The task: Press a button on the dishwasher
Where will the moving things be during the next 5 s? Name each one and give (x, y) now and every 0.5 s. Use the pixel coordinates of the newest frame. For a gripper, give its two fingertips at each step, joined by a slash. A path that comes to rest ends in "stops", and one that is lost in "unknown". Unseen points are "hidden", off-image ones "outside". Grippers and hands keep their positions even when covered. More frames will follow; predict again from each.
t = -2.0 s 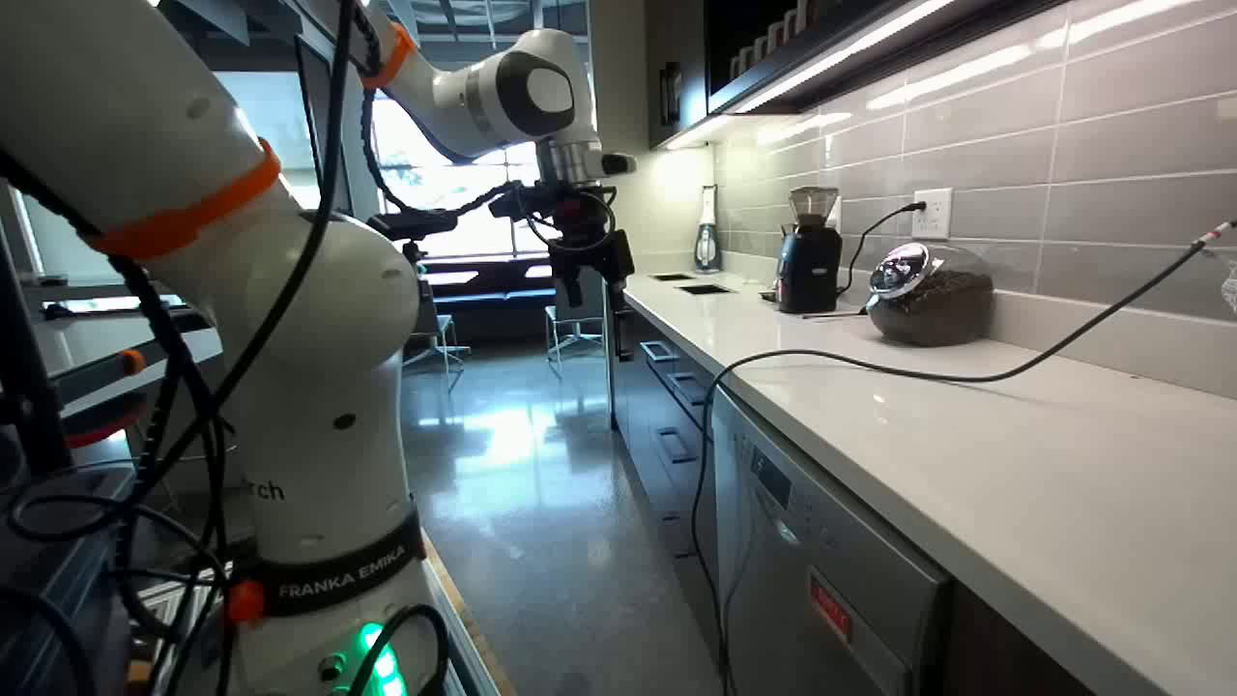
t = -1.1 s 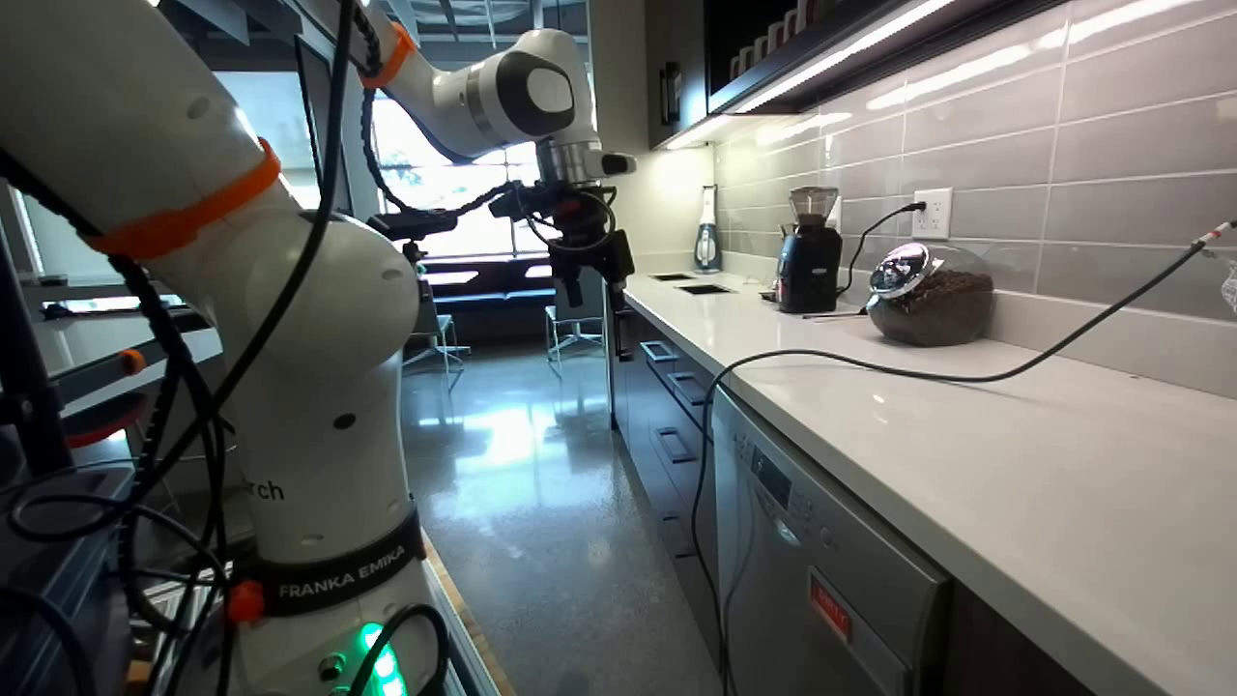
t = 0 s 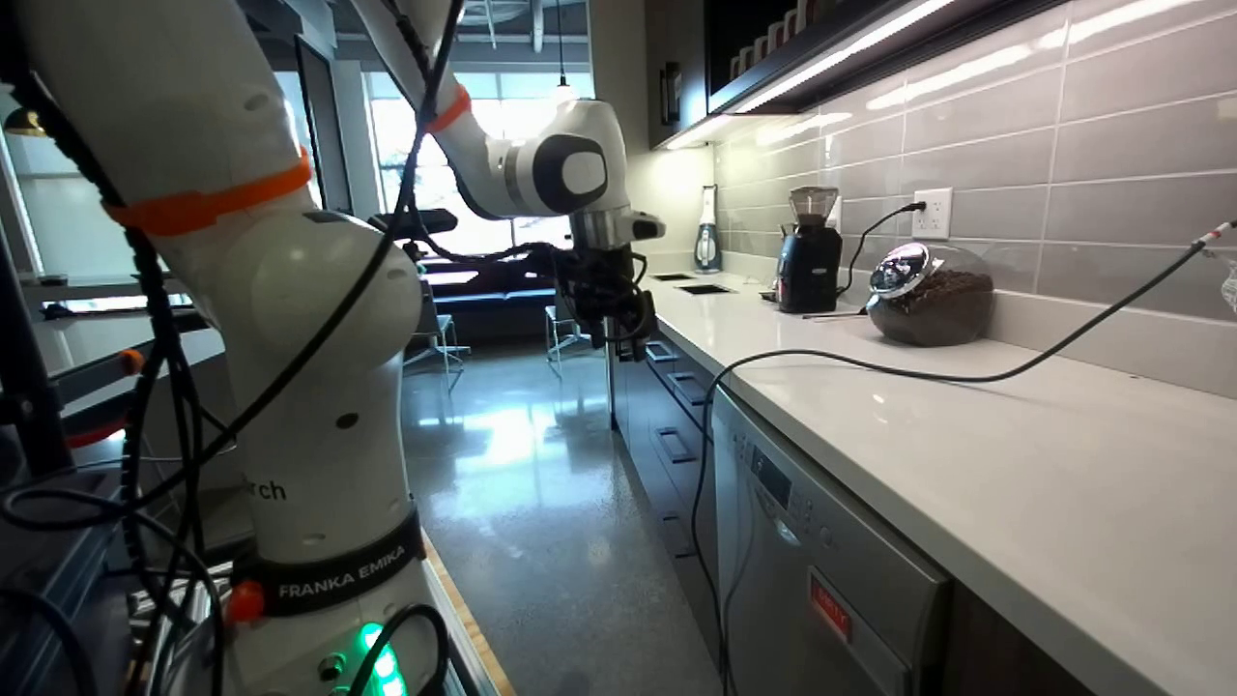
gripper: (641, 360)/(601, 350) (648, 398)/(610, 384) (673, 424)/(636, 407) (700, 436)/(664, 418) (702, 437)/(666, 419) (720, 452)/(685, 433) (719, 465)/(684, 445) (713, 469)/(698, 459) (718, 465)/(718, 465) (725, 462)/(725, 462) (732, 463)/(732, 462)

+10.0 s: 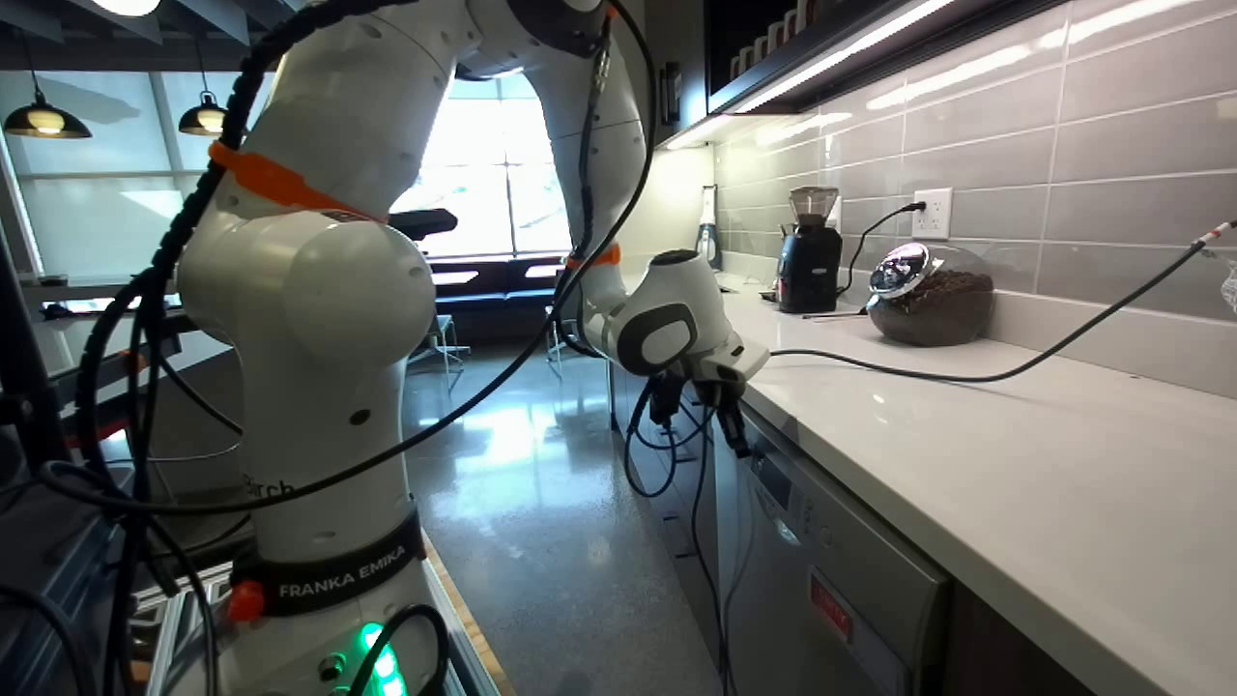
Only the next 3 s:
gripper: (744, 455)/(744, 455) (745, 456)/(744, 455) (748, 464)/(747, 464) (737, 467)/(726, 459) (725, 456)/(693, 438) (716, 431)/(678, 414) (715, 409)/(677, 394)

